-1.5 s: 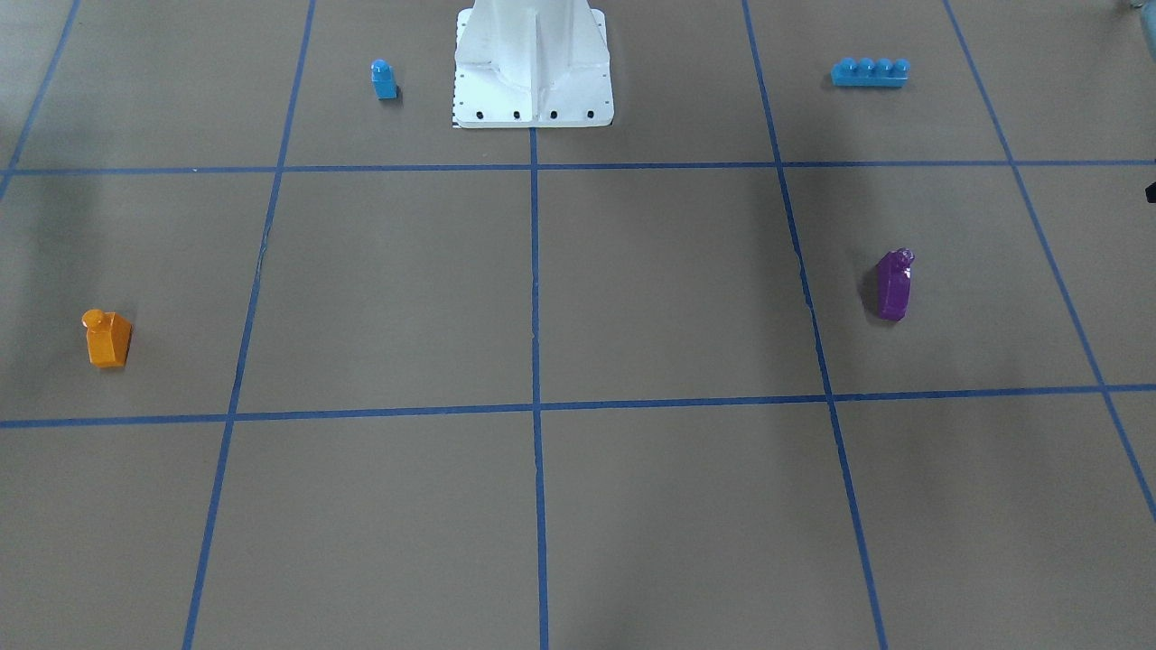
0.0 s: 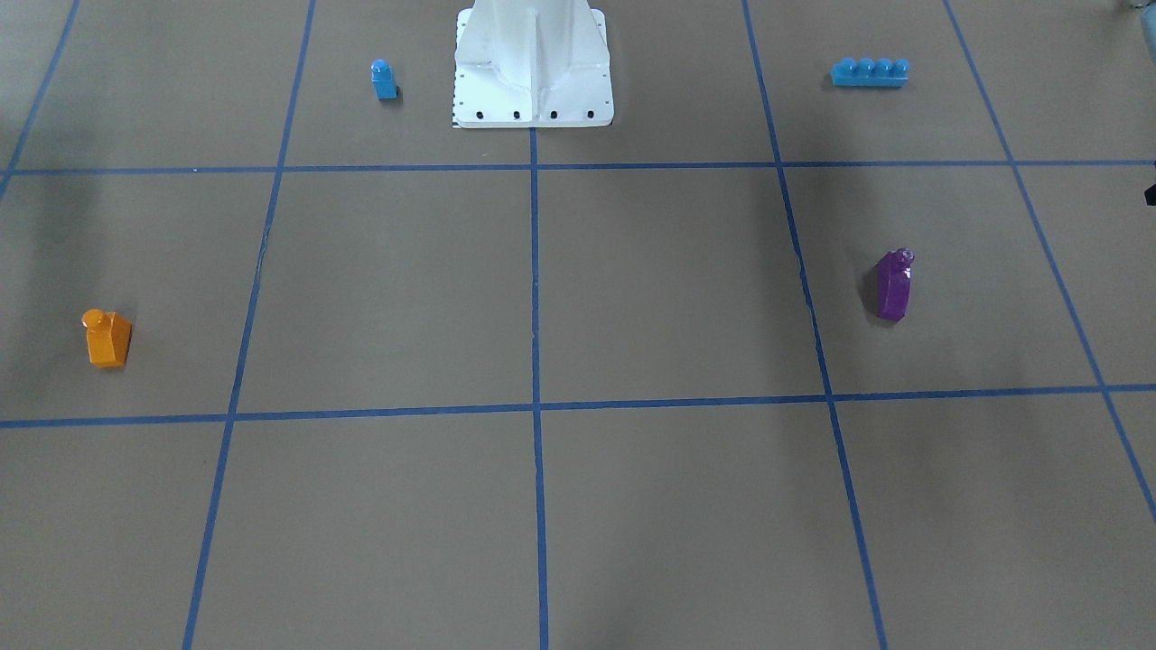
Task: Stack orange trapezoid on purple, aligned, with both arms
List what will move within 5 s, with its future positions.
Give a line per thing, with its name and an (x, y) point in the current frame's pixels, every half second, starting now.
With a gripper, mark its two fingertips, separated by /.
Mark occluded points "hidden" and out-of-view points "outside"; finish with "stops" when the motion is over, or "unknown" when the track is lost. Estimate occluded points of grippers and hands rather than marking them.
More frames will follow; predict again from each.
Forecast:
purple trapezoid block: (894, 285) (894, 285) (894, 285) (894, 285) (894, 285) (894, 285) (879, 283) (831, 277) (784, 271) (710, 268) (588, 270)
robot's left gripper: outside/(1150, 201) outside/(1148, 198) outside/(1143, 200) (1115, 239)/(1050, 219) (982, 255)/(924, 238) (930, 261)/(874, 243) (921, 275)/(866, 258) (902, 278)/(879, 271) (863, 274)/(841, 269) (700, 244)/(678, 241) (576, 253)/(553, 252)

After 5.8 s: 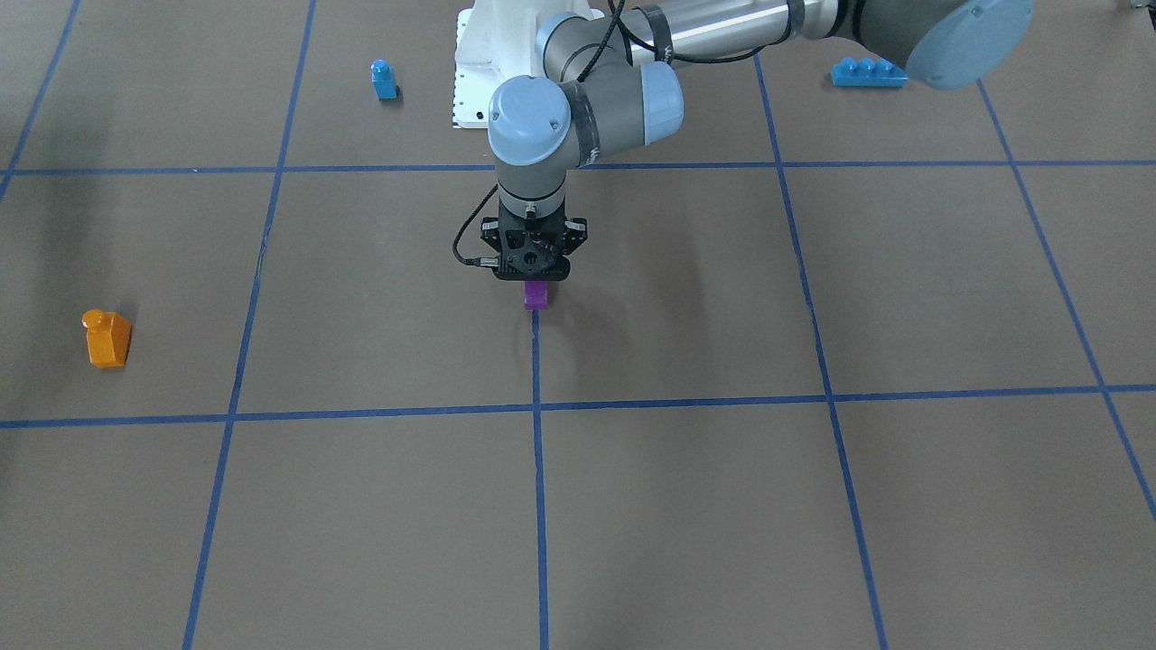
orange trapezoid block: (107, 338) (107, 338) (107, 338) (107, 338) (107, 338) (107, 338) (107, 338) (139, 333) (274, 314) (386, 293) (456, 269)
robot's left gripper: (548, 259)/(526, 258) (547, 263)/(525, 263) (551, 263)/(519, 262) (563, 263)/(504, 260) (564, 263)/(504, 261) (563, 263)/(503, 261) (564, 264)/(504, 262) (565, 264)/(505, 263) (582, 270)/(519, 268) (683, 265)/(620, 256) (741, 270)/(678, 260)
robot's right gripper: outside outside outside (50, 254)/outside (112, 301)/(39, 308) (132, 326)/(61, 335) (130, 329)/(72, 336) (131, 335)/(105, 339) (243, 325)/(218, 327) (439, 279)/(416, 279) (531, 242)/(508, 241)

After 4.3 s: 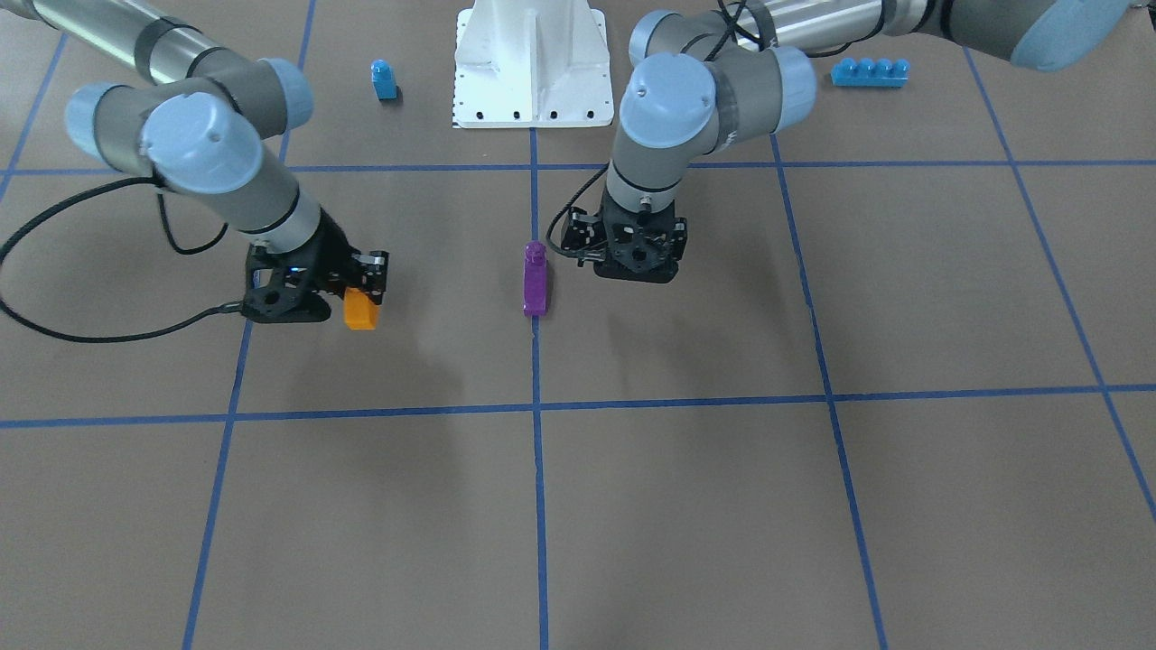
orange trapezoid block: (361, 302) (432, 278) (502, 254) (532, 245) (530, 248) stops
robot's left gripper: (643, 267)/(580, 260) (732, 269)/(670, 259) (744, 270)/(681, 260) (744, 270)/(681, 260) (744, 269)/(682, 260) (743, 269)/(681, 260) (743, 269)/(681, 260) (743, 268)/(680, 260) (787, 262)/(724, 252) (922, 270)/(856, 254) (1090, 271)/(1022, 249)
robot's right gripper: (374, 301)/(350, 301) (513, 248)/(490, 247) (545, 243)/(522, 242) (545, 249)/(522, 249) (542, 251)/(520, 252) (542, 252)/(519, 253) (541, 252)/(519, 254) (558, 248)/(504, 253) (514, 256)/(450, 260) (310, 266)/(240, 271) (58, 266)/outside

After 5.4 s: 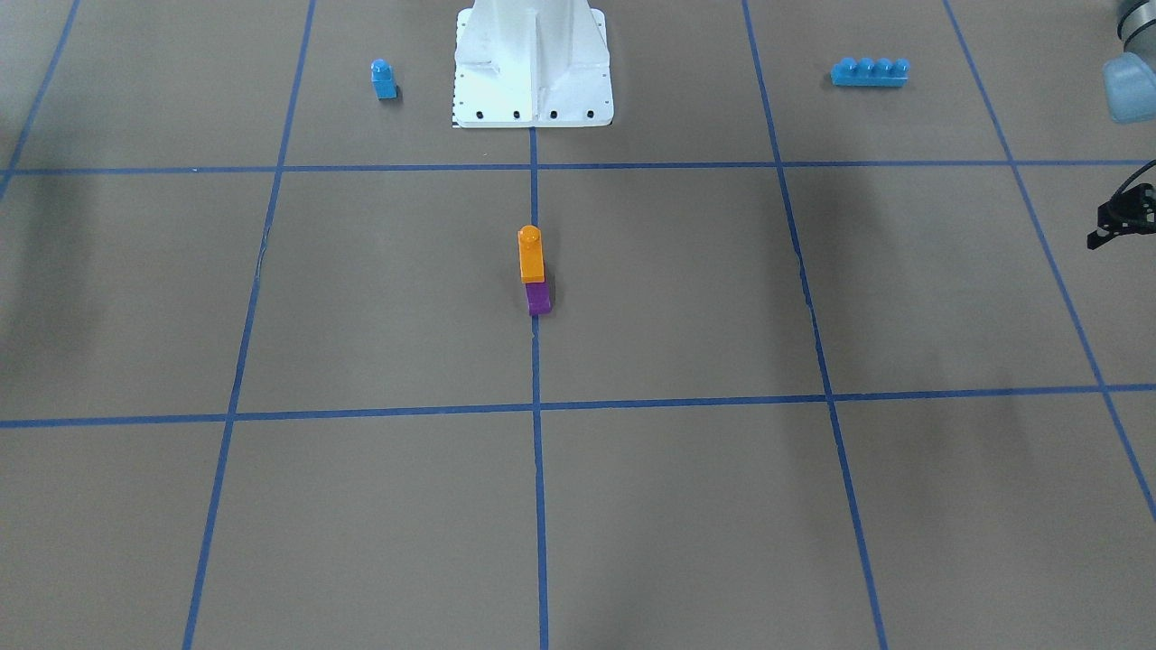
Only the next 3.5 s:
robot's left gripper: outside/(1094, 244) outside/(1134, 242) outside stops

